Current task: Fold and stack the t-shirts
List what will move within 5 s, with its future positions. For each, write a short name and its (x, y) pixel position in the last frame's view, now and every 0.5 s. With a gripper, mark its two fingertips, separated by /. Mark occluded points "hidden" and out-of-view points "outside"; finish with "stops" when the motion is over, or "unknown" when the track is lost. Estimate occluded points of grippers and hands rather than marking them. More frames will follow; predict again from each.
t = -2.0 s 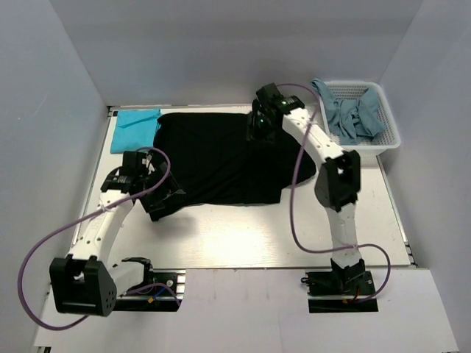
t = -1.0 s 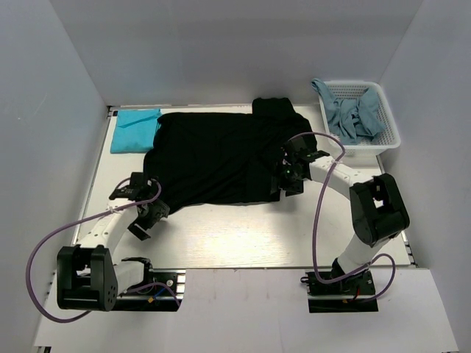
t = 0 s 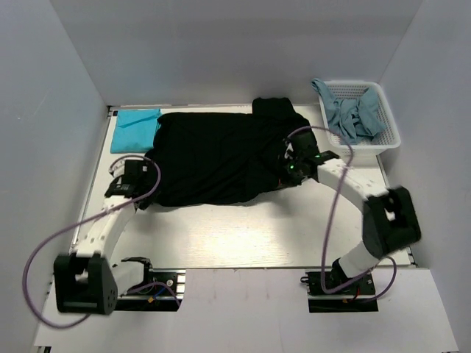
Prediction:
black t-shirt: (227, 154) (239, 144) (237, 148) (236, 180) (236, 213) (240, 222) (244, 229) (244, 229) (241, 213) (238, 190) (238, 190)
robot's left gripper: (152, 199)/(152, 199) (136, 140)/(136, 140) (95, 94)/(95, 94) (10, 153)/(10, 153) (114, 93)/(114, 93) (154, 141)/(169, 133) (160, 139)/(180, 130) (185, 183)/(205, 176) (176, 165)/(195, 155) (167, 145)/(186, 137) (156, 161)/(176, 151)
robot's right gripper: (274, 186)/(274, 186) (332, 119)/(332, 119) (422, 75)/(422, 75) outside (396, 70)/(396, 70) (288, 117)/(299, 114) (288, 125)/(310, 124) (293, 192)/(314, 199) (293, 174)/(312, 182) (288, 142)/(306, 143) (270, 155)/(290, 152)

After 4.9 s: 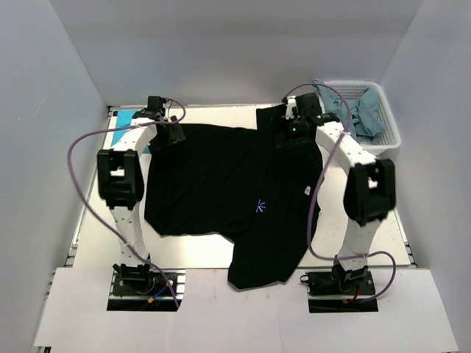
black t-shirt: (238, 190) (238, 190) (247, 187) (253, 186) (258, 185) (258, 185) (254, 187) (251, 190) stops
robot's left gripper: (162, 153)/(182, 145) (160, 203)/(180, 190) (162, 189)/(182, 177) (170, 215)/(190, 206) (176, 227)/(195, 224) (178, 231)/(191, 231) (175, 238)/(175, 238) (173, 265)/(184, 258) (170, 226)/(180, 222) (172, 233)/(183, 229) (180, 229)/(180, 229)
robot's right gripper: (273, 146)/(293, 142) (283, 214)/(304, 215) (298, 197)/(319, 203) (311, 182)/(333, 188) (312, 187)/(334, 192) (313, 192)/(335, 198) (315, 193)/(337, 198) (317, 194)/(339, 199) (318, 192)/(340, 197) stops

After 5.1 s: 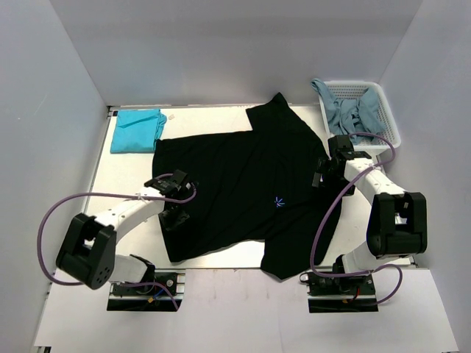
black t-shirt: (250, 191) (250, 191) (250, 191) (250, 191) (250, 191) (249, 192) (248, 194) (246, 195) (246, 195) (252, 184) (251, 178)
robot's left gripper: (178, 229)/(178, 229) (161, 234)/(161, 234) (177, 228)/(189, 222) (177, 232)/(185, 228) (179, 236)/(181, 235) (169, 227)/(169, 227) (151, 253)/(168, 241) (158, 192)/(179, 178) (172, 170)/(190, 161) (187, 140)/(206, 134) (186, 129)/(205, 122)
robot's right gripper: (318, 189)/(341, 195) (318, 190)/(341, 195) (317, 190)/(340, 195) (317, 190)/(340, 195) (318, 190)/(340, 195) (317, 190)/(340, 195) (318, 190)/(340, 195) (308, 174)/(331, 177) (277, 150)/(298, 150) (284, 146)/(303, 150) (284, 139)/(304, 140)

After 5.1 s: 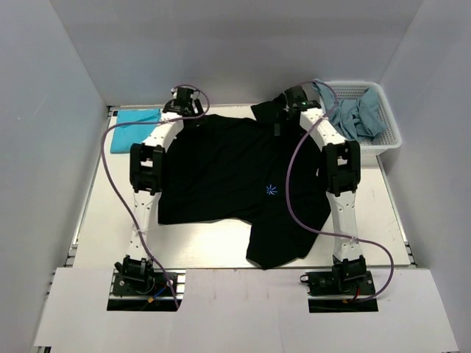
black t-shirt: (251, 176) (251, 176) (251, 176) (249, 179) (244, 185) (242, 186) (242, 187) (244, 183) (244, 181) (243, 179) (242, 169)
robot's left gripper: (183, 130)/(202, 124) (150, 182)/(170, 167) (152, 234)/(168, 216) (167, 216)/(167, 216) (157, 235)/(157, 235) (152, 228)/(152, 228) (147, 235)/(147, 235) (144, 228)/(144, 228) (144, 222)/(144, 222) (152, 222)/(152, 222) (152, 190)/(152, 190)
robot's right gripper: (279, 137)/(298, 137) (281, 170)/(304, 171) (291, 241)/(314, 245) (289, 247)/(301, 250) (298, 256)/(298, 256) (300, 251)/(300, 251) (310, 248)/(310, 248) (316, 239)/(316, 239) (318, 232)/(318, 232) (319, 219)/(319, 219) (315, 167)/(315, 167)

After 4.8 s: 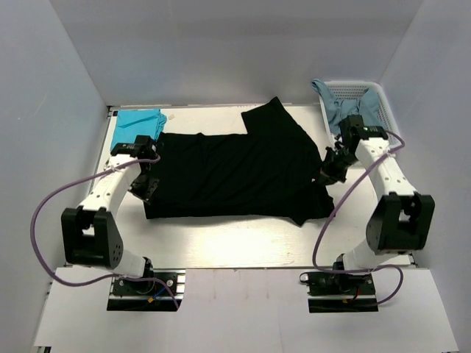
black t-shirt: (241, 172) (242, 166) (242, 165) (242, 165) (243, 166) (244, 166) (245, 189) stops
robot's left gripper: (150, 202)/(150, 202) (157, 175)/(157, 175) (145, 182)/(159, 166) (147, 206)/(162, 192) (160, 198)/(160, 198) (152, 196)/(152, 196) (138, 235)/(155, 221) (132, 194)/(150, 176) (137, 196)/(156, 180) (136, 199)/(155, 183) (137, 201)/(156, 185)
robot's right gripper: (315, 186)/(315, 186) (310, 158)/(310, 158) (308, 150)/(328, 157) (323, 190)/(341, 198) (323, 194)/(331, 198) (336, 192)/(336, 192) (340, 219)/(345, 222) (322, 188)/(343, 198) (299, 202)/(316, 211) (301, 209)/(319, 218) (293, 191)/(310, 199)

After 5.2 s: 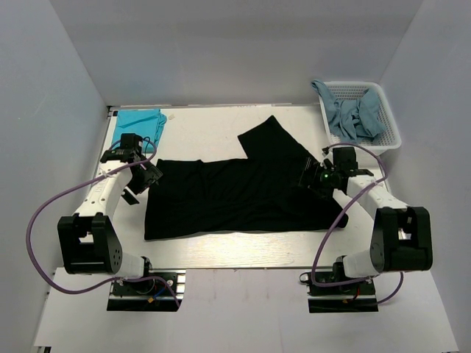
robot's left gripper: (138, 201)/(157, 185) (140, 199)/(158, 183) (142, 199)/(160, 182) (143, 196)/(162, 181) (146, 186)/(165, 171) (152, 180)/(164, 172) (154, 171)/(154, 171) (150, 171)/(150, 171) (150, 170)/(150, 170) (147, 169)/(147, 169) (145, 178)/(145, 178)
robot's right gripper: (289, 186)/(305, 194) (280, 157)/(295, 169) (272, 148)/(291, 154) (284, 176)/(304, 179) (270, 137)/(288, 140) (263, 114)/(281, 116) (261, 122)/(278, 124) (259, 118)/(270, 120) (269, 123)/(269, 123) (290, 123)/(290, 123) (312, 146)/(312, 146)

